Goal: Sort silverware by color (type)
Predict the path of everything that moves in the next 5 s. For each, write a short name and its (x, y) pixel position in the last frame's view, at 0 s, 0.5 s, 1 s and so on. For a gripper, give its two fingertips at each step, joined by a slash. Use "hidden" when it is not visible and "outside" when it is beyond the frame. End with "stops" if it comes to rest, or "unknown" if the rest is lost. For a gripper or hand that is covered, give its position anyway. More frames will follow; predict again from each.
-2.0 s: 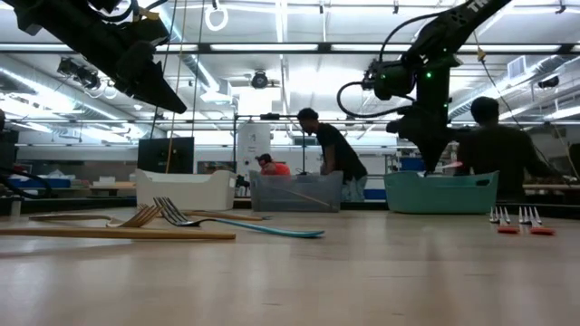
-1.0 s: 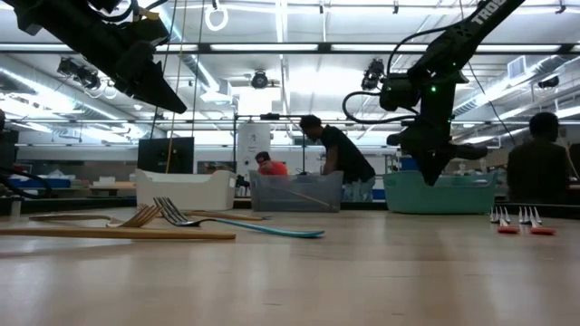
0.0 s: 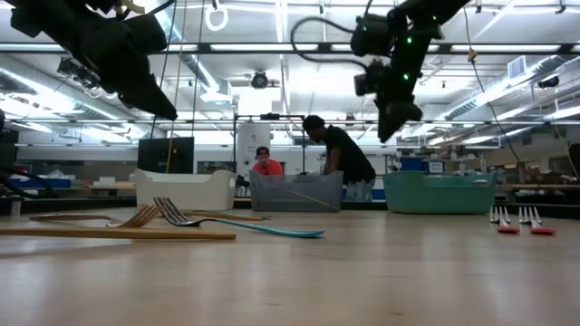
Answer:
blue-handled fork: (237, 224) (237, 224) (237, 224) (237, 224) (237, 224) (237, 224) (237, 224) (236, 224) (229, 211) (216, 188) (207, 140)
robot's left gripper: (174, 118)/(173, 114) (162, 144)/(158, 140) (167, 168)/(162, 165) (186, 163)/(179, 162) (221, 176)/(212, 176) (224, 210)/(212, 212) (229, 211)/(216, 213) (220, 232)/(211, 235) (212, 227)/(210, 228) (209, 188)/(208, 189) (206, 138)/(205, 139)
robot's right gripper: (380, 141)/(378, 137) (351, 126)/(352, 126) (332, 112)/(334, 114) (338, 119)/(341, 120) (365, 150)/(368, 150) (374, 143)/(377, 142) (366, 135)/(370, 134) (363, 149)/(368, 149) (364, 154)/(367, 153) (363, 153)/(367, 152) (362, 148)/(366, 147)

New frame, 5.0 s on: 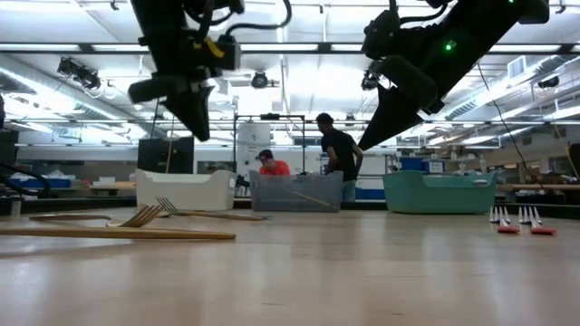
blue-handled fork: (207, 140) (205, 133) (192, 150) (185, 161) hidden hidden hidden hidden hidden hidden hidden
robot's left gripper: (206, 138)/(205, 139) (203, 136)/(203, 136) (197, 149)/(197, 150) (184, 165)/(185, 166) (187, 173)/(187, 174) (186, 179)/(188, 182) (195, 167)/(196, 170) (214, 152)/(213, 156) (217, 169)/(213, 171) (209, 204)/(203, 206) (209, 216)/(201, 219)
robot's right gripper: (362, 148)/(366, 147) (352, 138)/(355, 139) (351, 136)/(354, 136) (350, 133)/(352, 134) (348, 132)/(351, 132) (346, 129)/(348, 129) (346, 128)/(348, 129) (346, 128)/(348, 129) (341, 124)/(344, 125) (340, 122)/(343, 124) (338, 119)/(341, 121)

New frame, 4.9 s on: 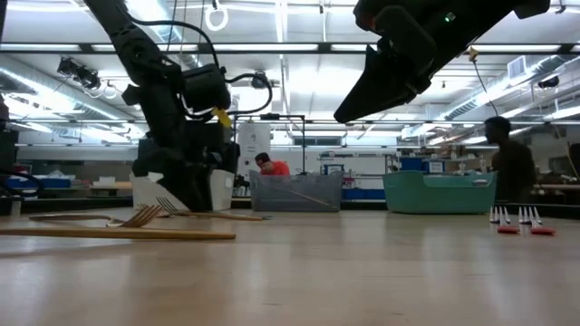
blue-handled fork: (212, 213) (207, 205) (202, 193) (200, 165) (193, 159) hidden hidden hidden hidden hidden hidden
robot's left gripper: (209, 214)/(201, 217) (199, 220)/(197, 220) (206, 190)/(205, 191) (208, 150)/(208, 151) (189, 161)/(190, 162) (183, 182)/(183, 183) (182, 182)/(183, 186) (199, 150)/(201, 154) (207, 142)/(209, 146) (204, 144)/(205, 148) (192, 152)/(193, 156)
robot's right gripper: (338, 119)/(341, 121) (338, 120)/(341, 121) (338, 120)/(341, 122) (339, 120)/(341, 122) (339, 120)/(341, 122) (338, 120)/(341, 122) (338, 120)/(341, 122) (338, 120)/(341, 122) (341, 116)/(344, 118) (343, 98)/(345, 101) (356, 119)/(358, 120)

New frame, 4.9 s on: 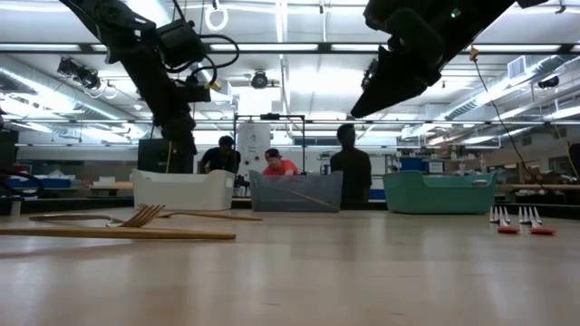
robot's left gripper: (193, 151)/(195, 155) (204, 137)/(206, 140) (209, 109)/(210, 110) (210, 98)/(210, 98) (217, 94)/(215, 92) (208, 129)/(203, 127) (198, 175)/(194, 175) (191, 198)/(187, 199) (191, 200)/(185, 201) (190, 204)/(184, 205) (190, 207)/(180, 208)
robot's right gripper: (355, 116)/(357, 117) (356, 120)/(358, 121) (352, 118)/(354, 119) (351, 117)/(354, 119) (345, 110)/(348, 113) (344, 118)/(346, 119) (336, 103)/(338, 106) (334, 98)/(336, 102) stops

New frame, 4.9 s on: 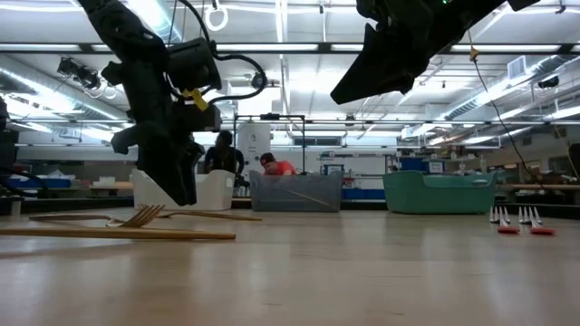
gold fork: (209, 216) (209, 216) (206, 215) (210, 204) (219, 187) (234, 168) (252, 146) (269, 124) (284, 114) (289, 150) (293, 166)
robot's left gripper: (192, 204)/(183, 205) (184, 222)/(175, 224) (179, 224)/(178, 224) (181, 214)/(180, 214) (202, 193)/(201, 193) (227, 168)/(226, 169) (247, 146)/(246, 147) (259, 126)/(258, 126) (275, 119)/(275, 120) (279, 154)/(278, 155) (283, 156)/(282, 157)

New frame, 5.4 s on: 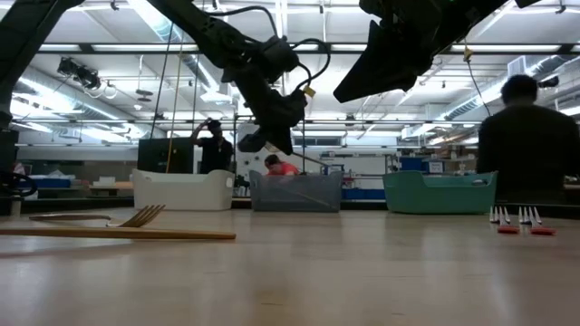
gold fork: (297, 155) (302, 153) (300, 182) (301, 190) stops
robot's left gripper: (290, 152)/(290, 153) (294, 153)/(293, 154) (291, 178)/(290, 179) (294, 183)/(292, 185) (294, 169)/(288, 177) (293, 135)/(292, 140) (249, 144)/(247, 145) (221, 128)/(219, 128) (168, 150)/(164, 151) (130, 149)/(125, 149) (103, 144)/(96, 144)
robot's right gripper: (337, 97)/(339, 100) (374, 86)/(375, 89) (372, 88)/(373, 91) (370, 87)/(372, 89) (370, 86)/(371, 89) (370, 86)/(371, 89) (369, 85)/(371, 88) (369, 84)/(370, 88) (370, 85)/(371, 88) (366, 88)/(368, 90) (362, 82)/(363, 85)

